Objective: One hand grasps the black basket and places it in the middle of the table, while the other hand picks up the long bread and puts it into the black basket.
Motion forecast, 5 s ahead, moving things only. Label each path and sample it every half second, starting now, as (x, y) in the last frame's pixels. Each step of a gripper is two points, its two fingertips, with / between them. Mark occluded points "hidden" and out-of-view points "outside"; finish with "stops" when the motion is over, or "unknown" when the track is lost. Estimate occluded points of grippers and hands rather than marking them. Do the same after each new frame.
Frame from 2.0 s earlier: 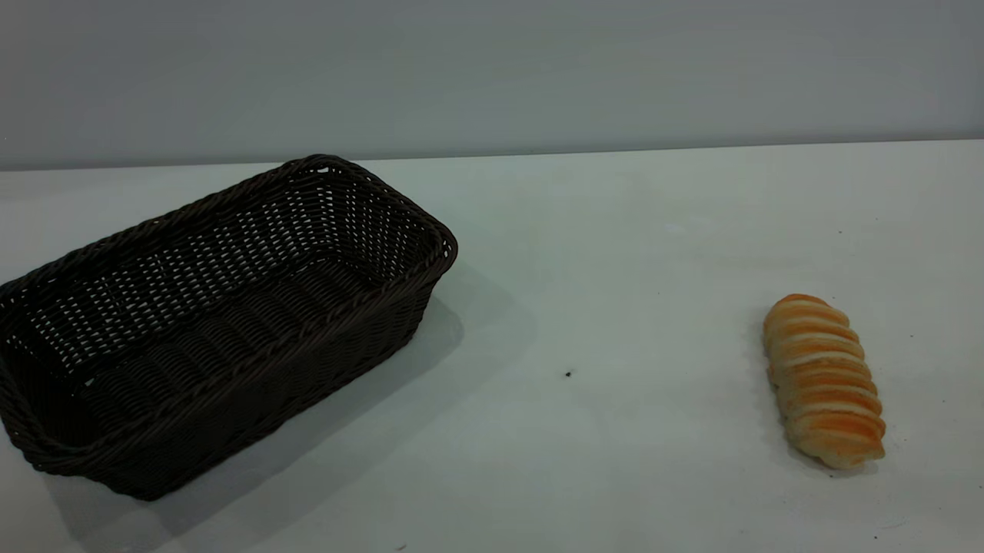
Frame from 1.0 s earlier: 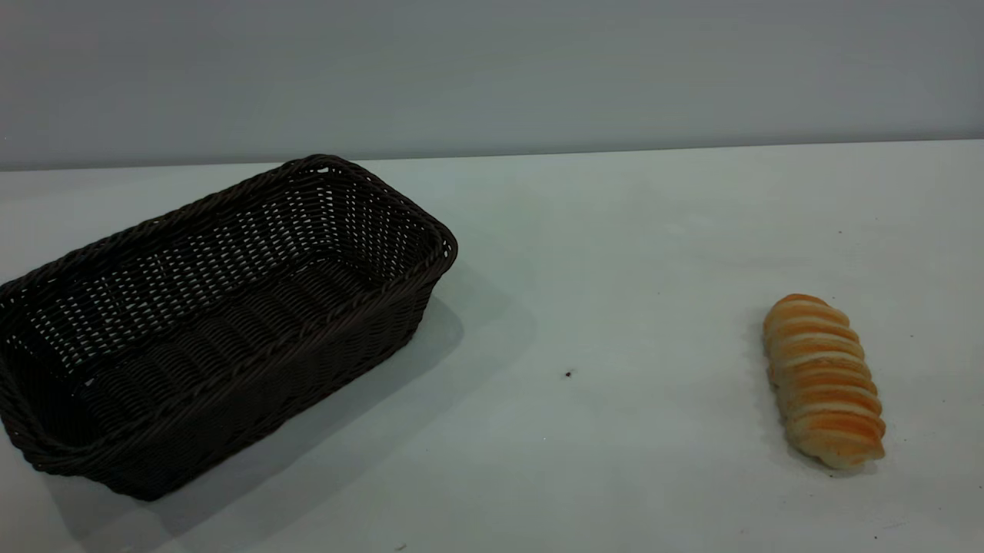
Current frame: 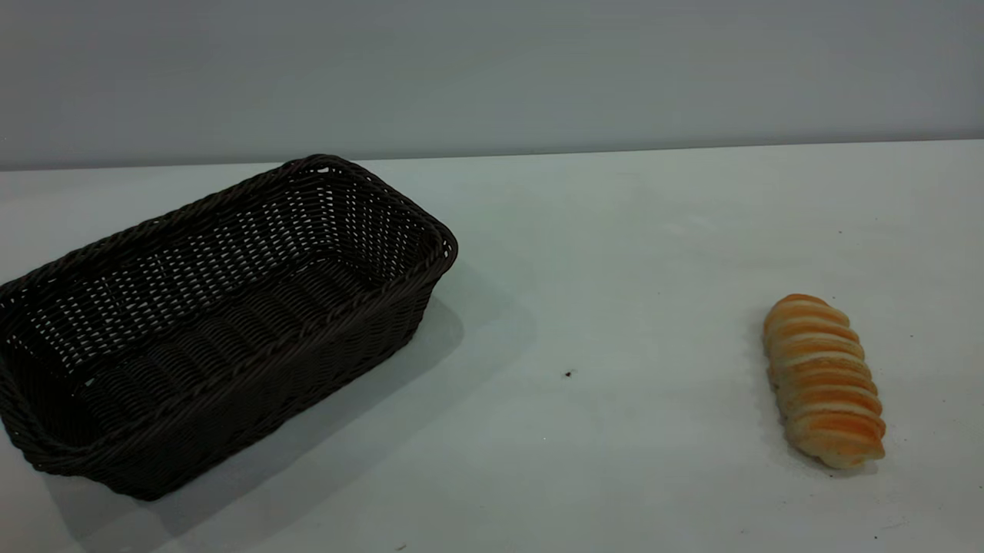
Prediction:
black wicker basket: (220, 323) (220, 323) (220, 323) (220, 323) (220, 323) (220, 323) (224, 320) (287, 295) (377, 323) (425, 347) (432, 349)
robot's left gripper: outside outside outside outside outside outside/(49, 403) (10, 447)/(90, 422) (82, 382)/(112, 373) (173, 368)/(194, 365) (238, 385)/(256, 382) (228, 380)/(303, 364)
robot's right gripper: outside outside outside outside outside outside outside outside outside outside (879, 265)/(964, 246)

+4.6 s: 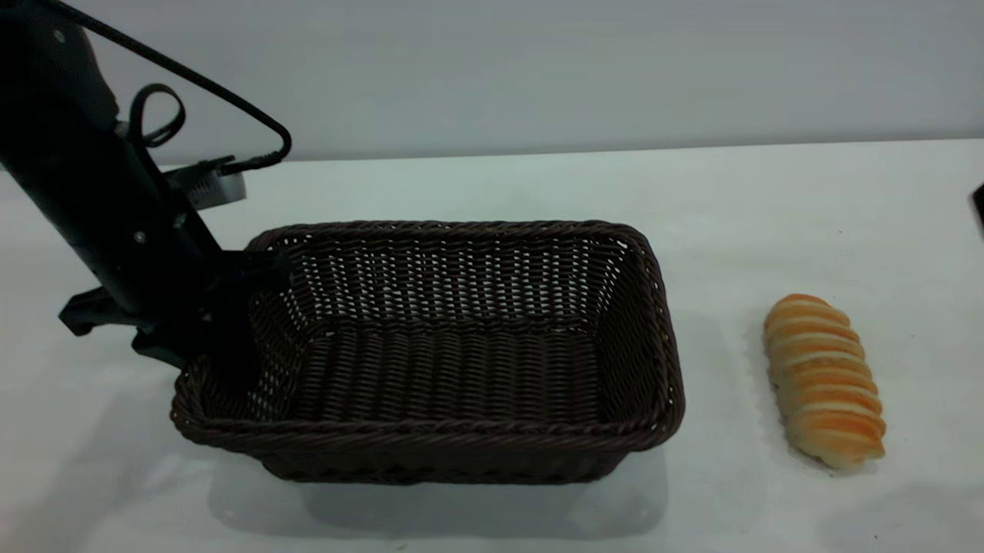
long ridged bread: (824, 381) (824, 381) (824, 381) (823, 380) (815, 341) (802, 187) (706, 236) (588, 336) (540, 373) stops
robot's left gripper: (240, 385)/(258, 382) (225, 376)/(303, 360) (133, 303)/(212, 305) (71, 149)/(156, 148) (13, 44)/(106, 39) (9, 37)/(102, 32) outside outside outside outside outside
robot's right gripper: outside (867, 273)/(954, 253) (812, 355)/(892, 335) (788, 385)/(851, 371) (833, 387)/(837, 386) (835, 180)/(840, 179) (632, 194)/(637, 192) (552, 262)/(573, 251) (603, 235)/(638, 215) (824, 132)/(856, 115) outside

